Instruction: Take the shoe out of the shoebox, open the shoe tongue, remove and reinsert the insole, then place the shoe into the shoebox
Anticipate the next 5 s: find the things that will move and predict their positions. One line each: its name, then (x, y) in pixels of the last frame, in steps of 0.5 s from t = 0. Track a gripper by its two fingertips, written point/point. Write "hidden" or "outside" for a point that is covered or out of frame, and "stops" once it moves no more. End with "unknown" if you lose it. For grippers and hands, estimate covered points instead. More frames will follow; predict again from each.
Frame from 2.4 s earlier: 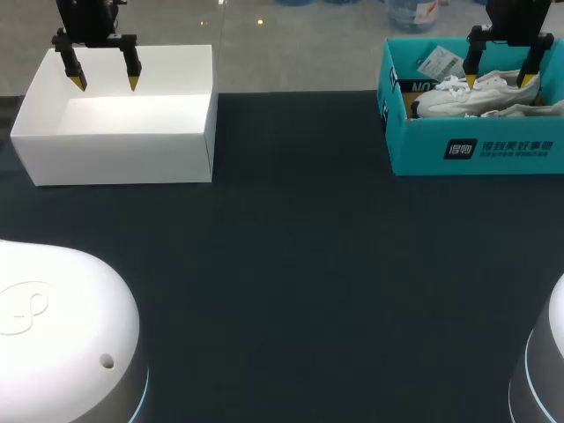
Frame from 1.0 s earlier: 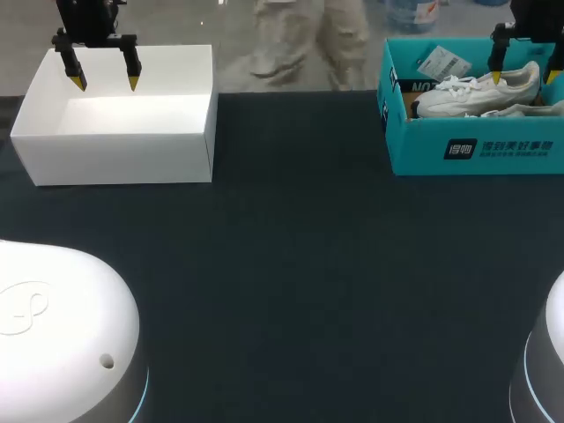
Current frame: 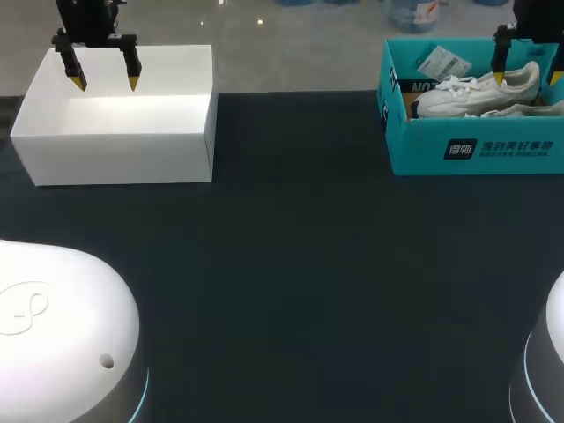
white sneaker: (509, 126) (509, 126) (509, 126) (509, 126) (509, 126) (509, 126) (509, 126) (509, 126) (509, 123) (510, 121) (515, 103)
robot's right gripper: (501, 85)/(546, 84) (501, 85)/(546, 83) (537, 85)/outside (543, 94)/outside (543, 102)/outside (538, 109)/outside (539, 114)/outside (545, 118)/outside (558, 118)/(561, 118) (561, 107)/outside outside

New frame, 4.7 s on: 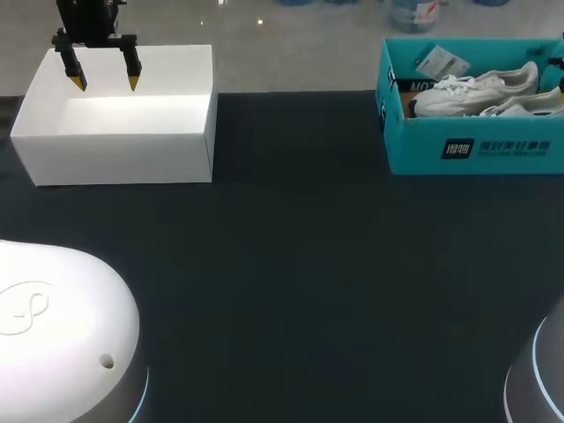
white sneaker: (510, 120) (519, 92) (527, 65) (531, 43) (527, 42) (514, 51) (456, 77) (385, 121) (346, 148) (332, 162) (318, 175)
robot's right gripper: outside outside outside outside outside outside (517, 30)/(521, 30) (444, 77)/(448, 78) (407, 107)/(411, 107) (374, 134)/(378, 135) (374, 143)/(378, 144)

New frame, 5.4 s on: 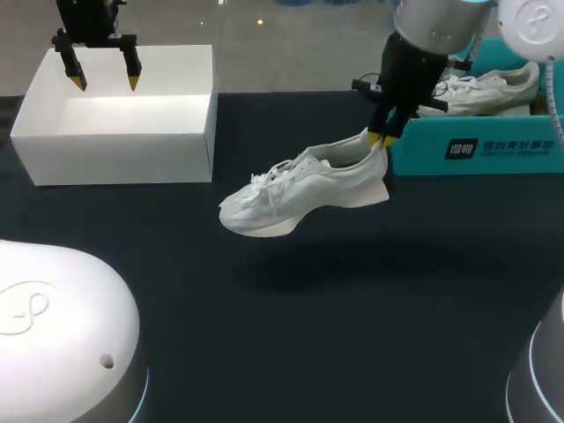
white sneaker: (307, 186) (300, 211) (293, 237) (285, 263) (285, 268) stops
robot's right gripper: (374, 145)/(378, 146) (368, 172)/(371, 173) (360, 209)/(364, 210) (354, 233)/(357, 234) (345, 226)/(366, 233) (338, 213)/(382, 212) (344, 224)/(376, 204) (377, 220)/(390, 190) (400, 229)/(393, 188) (407, 235)/(397, 192) (395, 238)/(390, 194)

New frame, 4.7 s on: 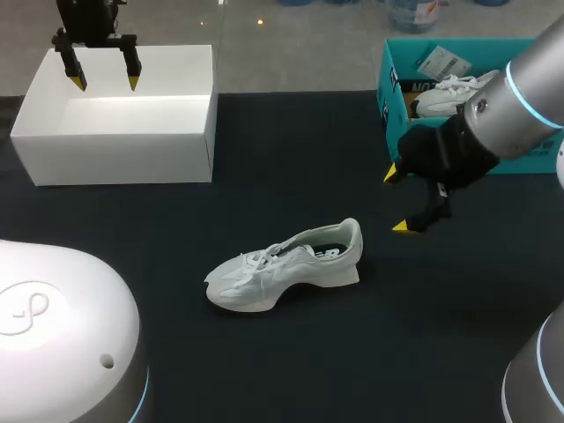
robot's right gripper: (398, 229)/(390, 185) (399, 245)/(395, 202) (405, 259)/(396, 218) (393, 277)/(385, 235) (410, 276)/(404, 233) (415, 269)/(409, 226) (400, 263)/(393, 222) (383, 262)/(376, 222) (367, 264)/(359, 225) (358, 268)/(348, 230) (354, 272)/(344, 235)

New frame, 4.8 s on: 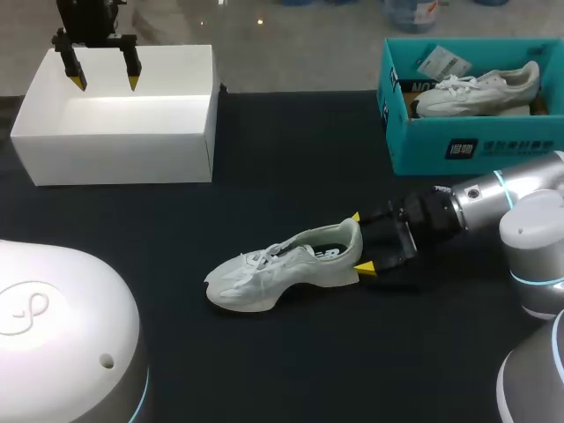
robot's left gripper: (87, 89)/(132, 89) (87, 89)/(132, 89) (87, 89)/(132, 89) (87, 89)/(132, 89) (87, 89)/(132, 89) (87, 89)/(132, 89) (87, 89)/(132, 89) (90, 89)/(134, 88) (119, 117)/(165, 119) (128, 150)/(173, 158) (125, 152)/(171, 160)
robot's right gripper: (354, 269)/(345, 232) (353, 278)/(345, 240) (352, 289)/(347, 250) (350, 291)/(345, 252) (345, 293)/(340, 254) (344, 291)/(340, 258) stops

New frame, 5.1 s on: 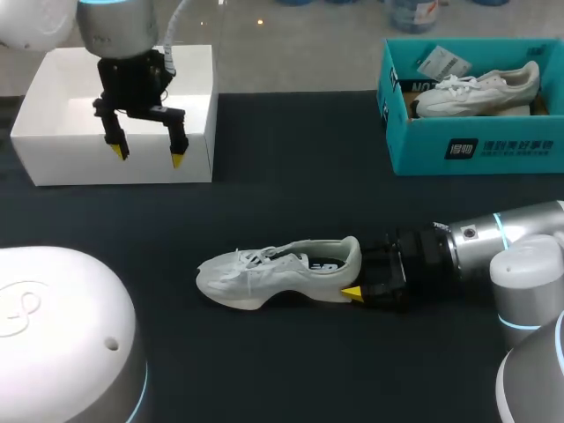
robot's left gripper: (129, 159)/(176, 166) (188, 206)/(236, 215) (234, 229)/(283, 240) (260, 245)/(306, 259) (259, 256)/(304, 269) (265, 252)/(310, 262) (266, 262)/(310, 272) (277, 256)/(288, 258) (253, 240)/(256, 241) (234, 240)/(268, 245) (251, 250)/(299, 256)

